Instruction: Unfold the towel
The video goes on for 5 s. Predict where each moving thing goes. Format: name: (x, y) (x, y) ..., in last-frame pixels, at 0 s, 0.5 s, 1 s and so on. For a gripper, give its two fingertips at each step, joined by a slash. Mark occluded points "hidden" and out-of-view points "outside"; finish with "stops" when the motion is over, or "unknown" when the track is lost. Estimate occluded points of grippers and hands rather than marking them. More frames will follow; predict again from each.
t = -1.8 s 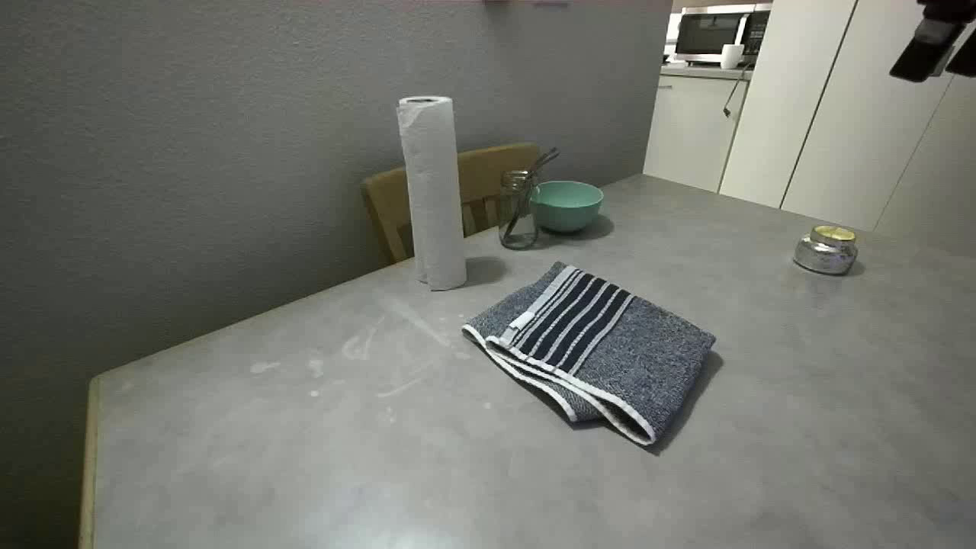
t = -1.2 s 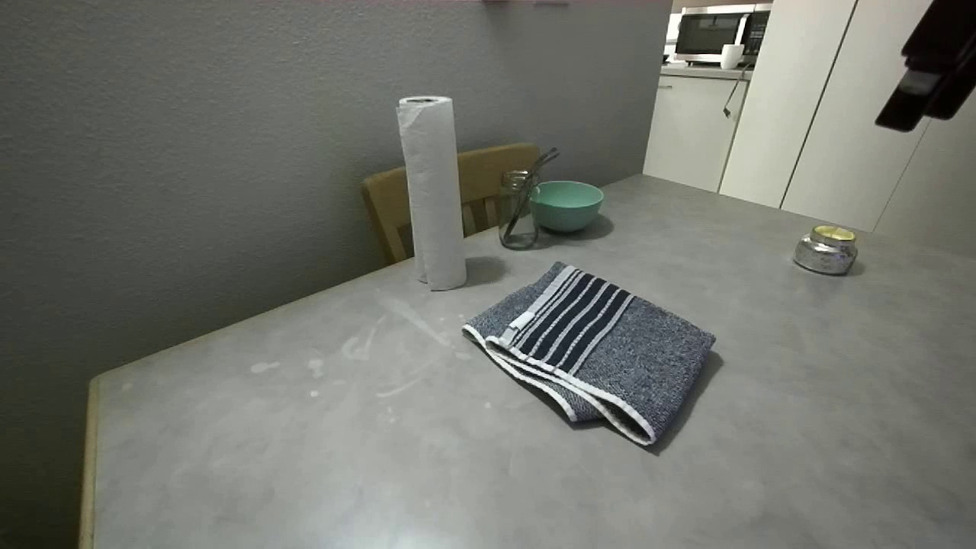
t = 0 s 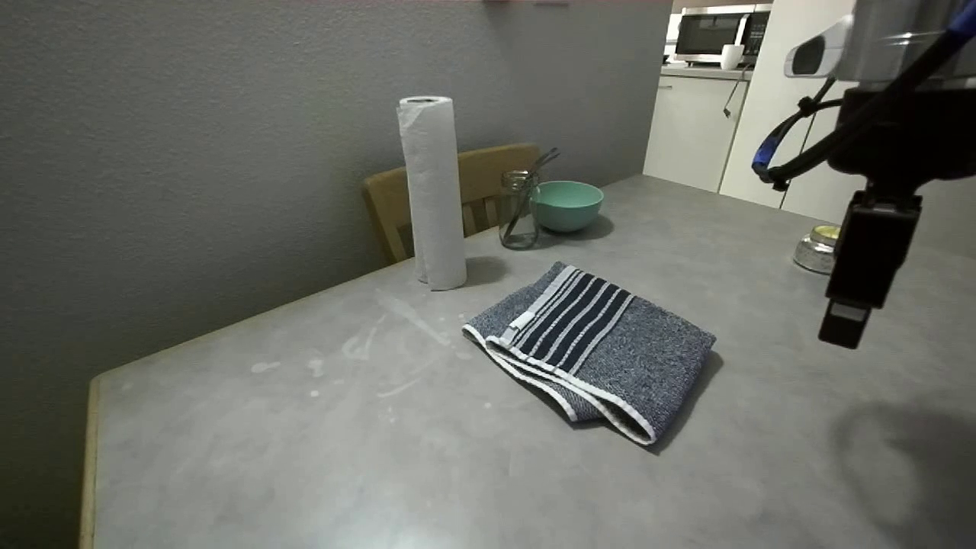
gripper: (848, 288)/(837, 336) (752, 328)/(728, 379) (735, 355)/(714, 413) (736, 350)/(721, 417) (699, 370)/(683, 453) (645, 358)/(612, 428) (634, 337)/(591, 397) (643, 330)/(598, 392) (651, 314)/(607, 379) (662, 306)/(618, 373) (671, 312)/(628, 381)

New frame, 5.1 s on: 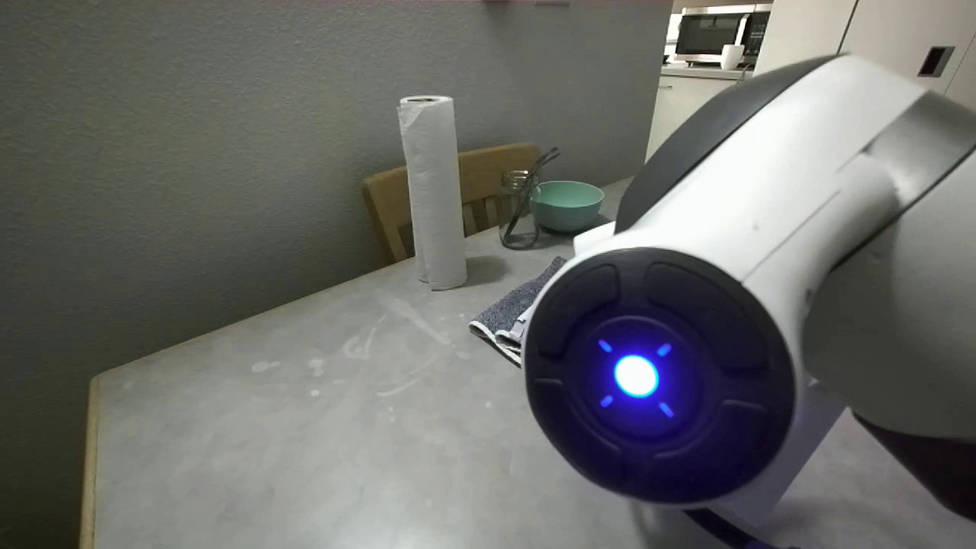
gripper: (675, 312)/(632, 381) (688, 306)/(646, 372) (679, 320)/(651, 364) (638, 408)/(634, 417) (651, 416)/(640, 441) (664, 352)/(638, 417) (679, 322)/(647, 393) (679, 326)/(646, 398) (680, 334)/(645, 405) (684, 338)/(648, 406) (688, 352)/(647, 419)

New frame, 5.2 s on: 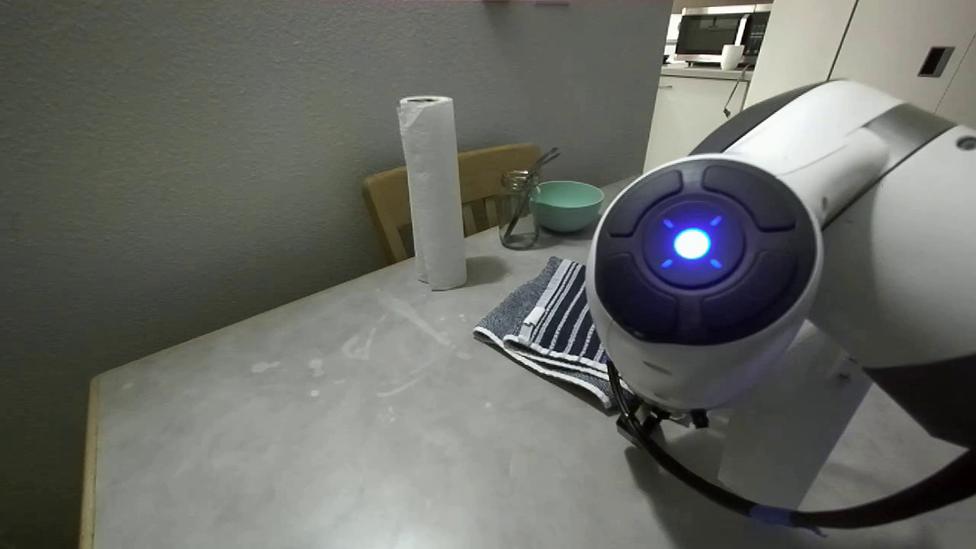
blue striped towel: (599, 340) (599, 340) (599, 340) (601, 333) (602, 331) (597, 343) (586, 369) (574, 395) (570, 411) (573, 418) (576, 425)
gripper: (688, 353)/(647, 419) (685, 351)/(647, 419) (681, 346)/(646, 415) (684, 325)/(649, 386) (675, 342)/(653, 380) (644, 392)/(641, 398) (612, 439)/(611, 444) (612, 470)/(610, 476) (653, 475)/(653, 481) (681, 436)/(681, 443) (697, 465)/(697, 466)

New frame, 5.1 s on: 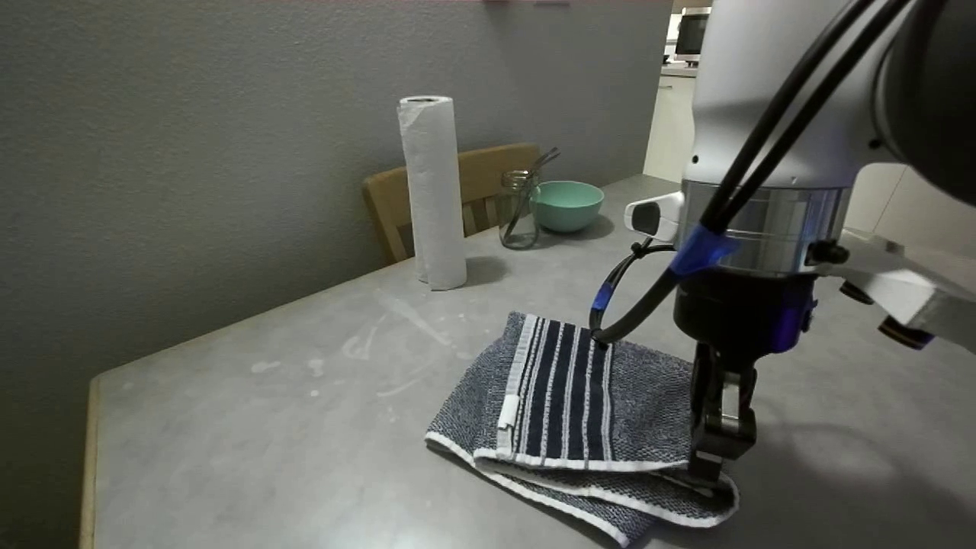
blue striped towel: (576, 425) (576, 426) (576, 427) (576, 427) (576, 427) (579, 425) (580, 419) (582, 416) (583, 415) (560, 429) (540, 433)
gripper: (699, 467)/(699, 469) (706, 459)/(711, 508) (717, 466)/outside (704, 472)/outside (667, 440)/outside (667, 411)/(656, 511) (670, 412)/(655, 503) (669, 441)/(661, 480) (665, 465)/(663, 473) (636, 523)/(633, 532) (580, 513)/(575, 521)

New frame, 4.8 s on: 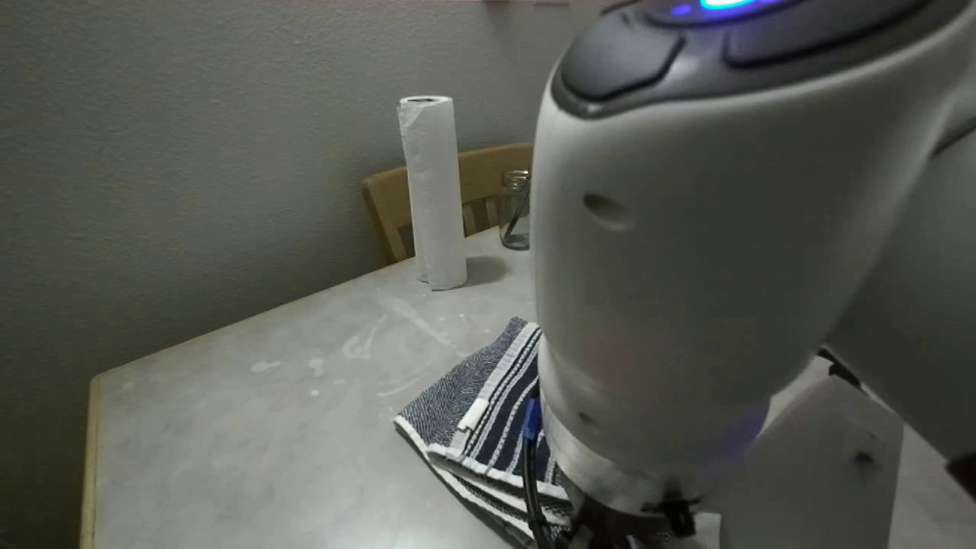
blue striped towel: (546, 438) (532, 425) (519, 432) (517, 430) (540, 399) (551, 387) (558, 383) (567, 381) (575, 379) stops
gripper: (603, 526)/(599, 534) (552, 469)/(547, 476) (546, 446)/(544, 450) (564, 392)/(562, 395) (646, 285)/(644, 286) (692, 264)/(690, 266) (668, 238)/(664, 238) (700, 243)/(697, 241) (719, 280)/(694, 268) (706, 308)/(662, 303) (683, 366)/(661, 378)

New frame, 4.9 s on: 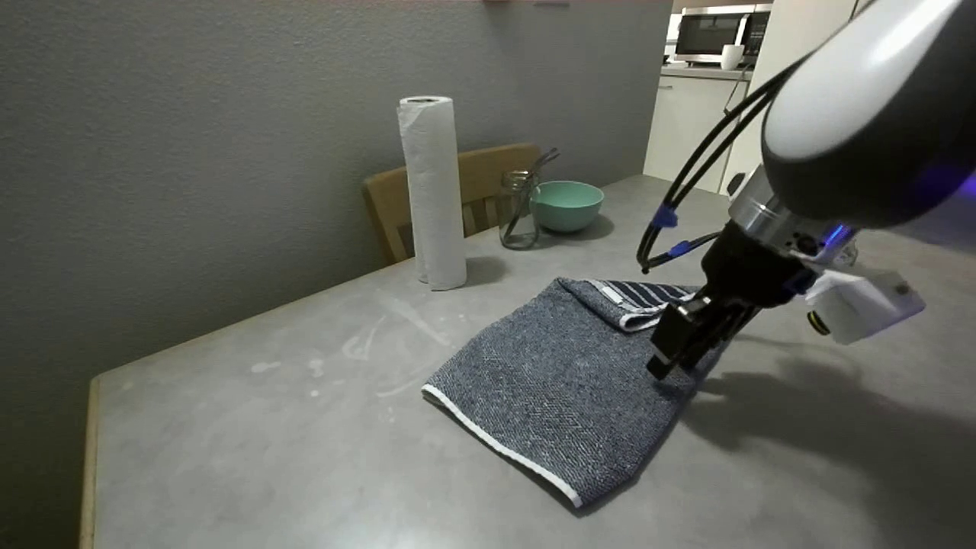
gripper: (684, 361)/(657, 371) (693, 330)/(660, 354) (685, 296)/(644, 329) (685, 274)/(640, 300) (682, 301)/(629, 323) (655, 288)/(591, 286) (654, 297)/(590, 288) (640, 312)/(576, 301) (627, 318)/(584, 309) (611, 317)/(602, 315) (606, 312)/(605, 312)

